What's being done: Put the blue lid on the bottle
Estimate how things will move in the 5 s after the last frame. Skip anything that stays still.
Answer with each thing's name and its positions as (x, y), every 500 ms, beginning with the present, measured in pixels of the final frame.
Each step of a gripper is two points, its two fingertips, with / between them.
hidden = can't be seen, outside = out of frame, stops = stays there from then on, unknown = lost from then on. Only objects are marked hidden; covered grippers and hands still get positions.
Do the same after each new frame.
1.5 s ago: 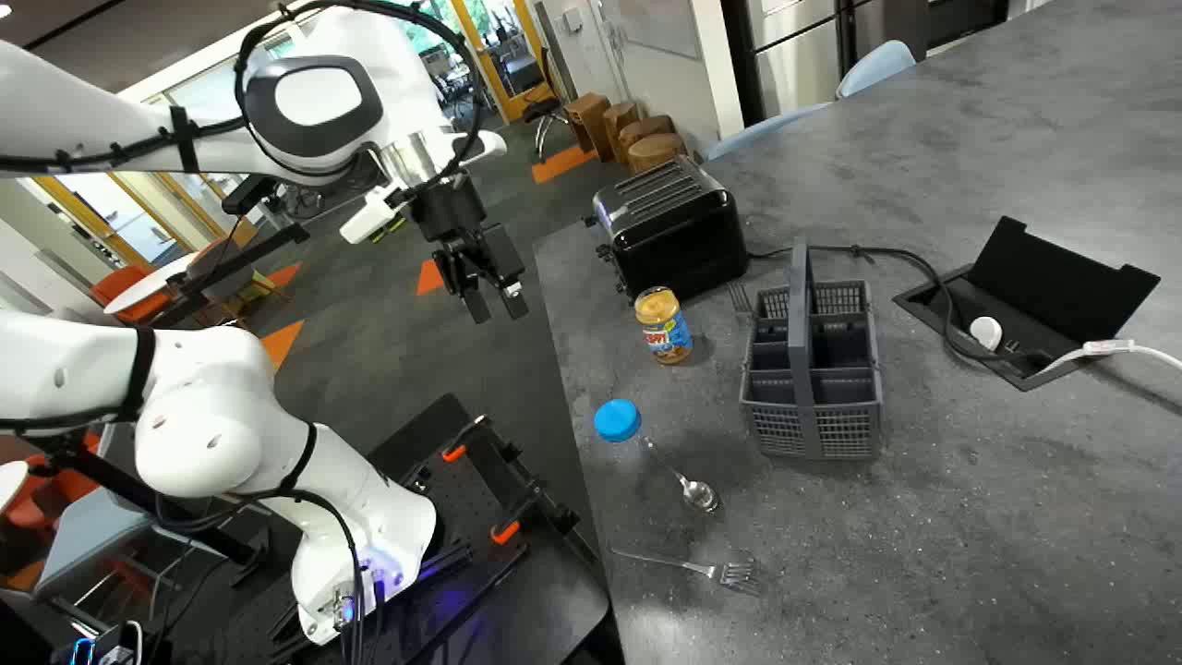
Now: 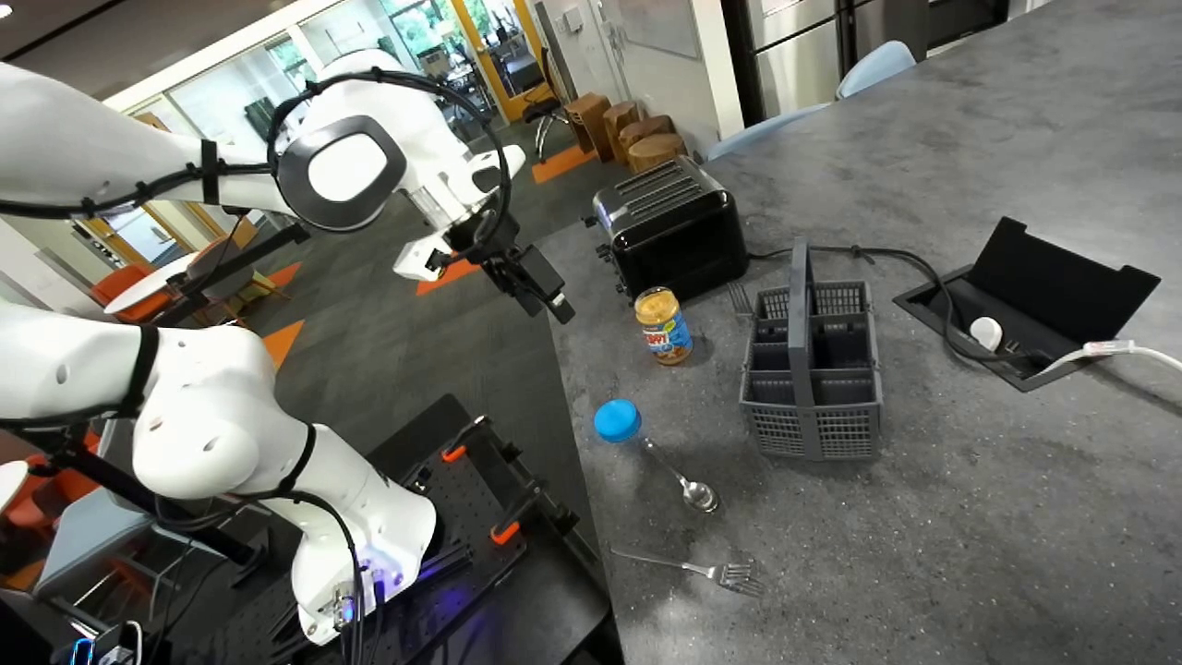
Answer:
gripper: (569, 316)/(539, 311) (584, 346)/(555, 331) (602, 366)/(573, 348) (613, 385)/(582, 367) (620, 379)/(589, 361) (617, 389)/(590, 363) (615, 404)/(592, 376) (611, 422)/(589, 392) (613, 432)/(591, 401) (623, 432)/(601, 402) (627, 432)/(605, 402)

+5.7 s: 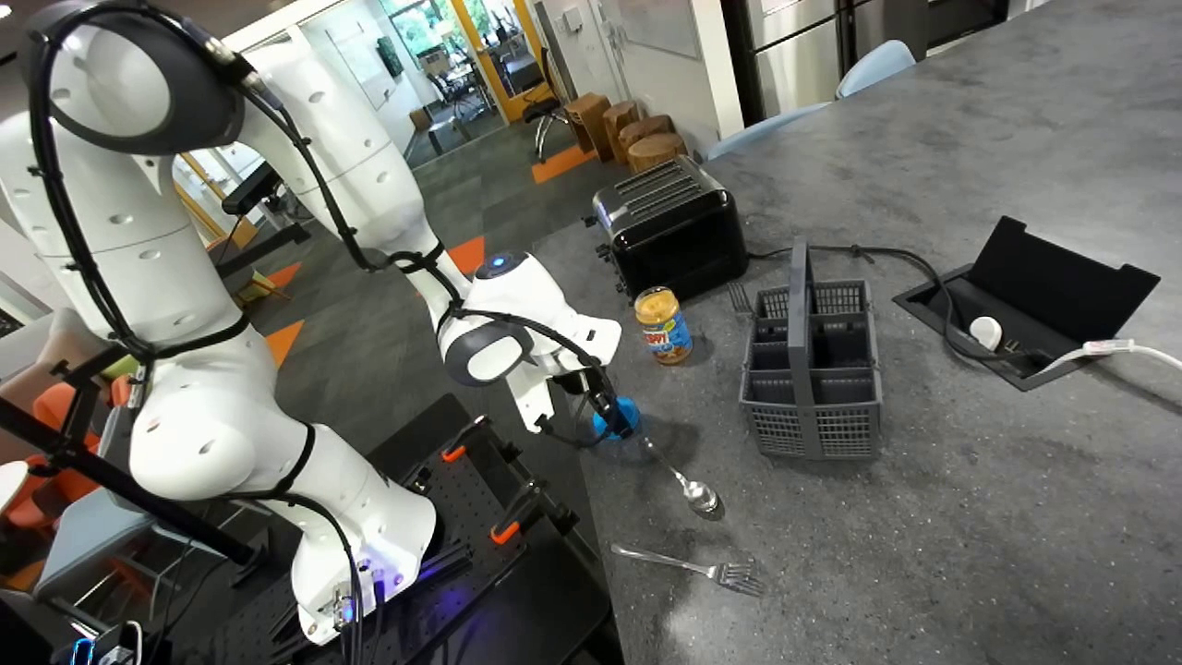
blue lid: (615, 419) (609, 379) (595, 333) (594, 314) (608, 305) (628, 293) (642, 285) (640, 290) (642, 296) stops
gripper: (628, 433)/(610, 409) (630, 394)/(610, 372) (609, 344)/(588, 325) (612, 325)/(591, 306) (618, 322)/(596, 304) (649, 294)/(624, 280) (662, 295)/(636, 282) (655, 298)/(629, 287) (657, 305)/(631, 294) (665, 307)/(638, 296) (667, 306)/(641, 295)

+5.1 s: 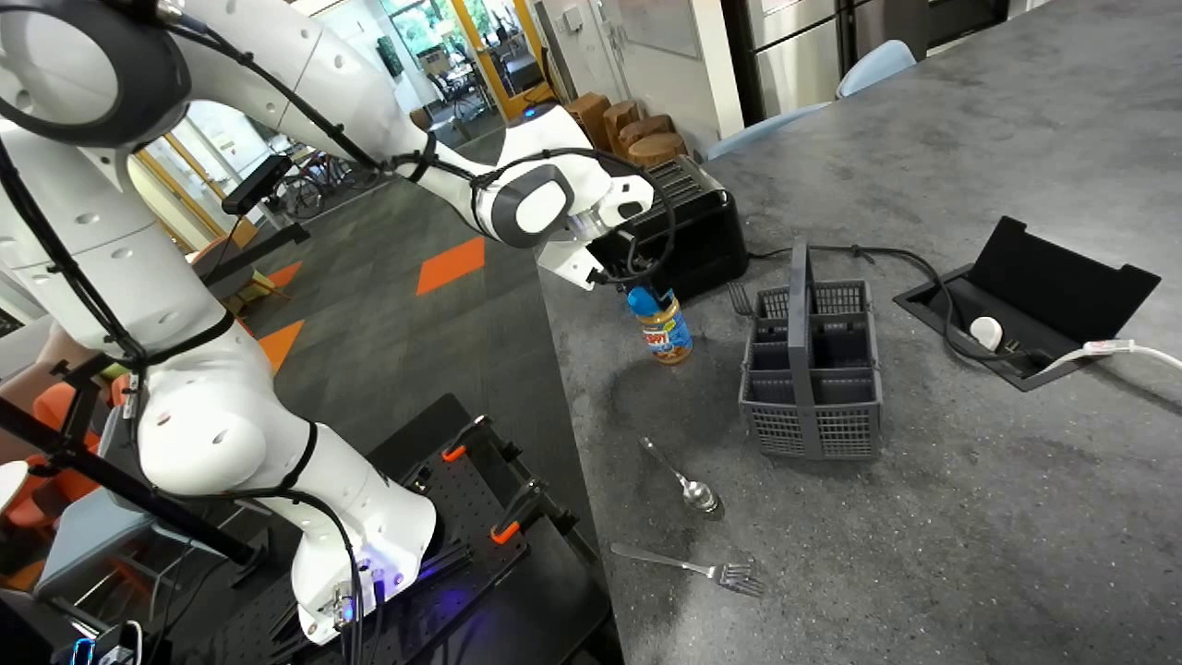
gripper: (667, 306)/(641, 295) (667, 306)/(641, 295) (666, 309)/(640, 297) (670, 312)/(639, 297) (674, 301)/(644, 285) (672, 282)/(642, 268) (660, 290)/(632, 277) (661, 303)/(633, 289) (668, 306)/(640, 291) stops

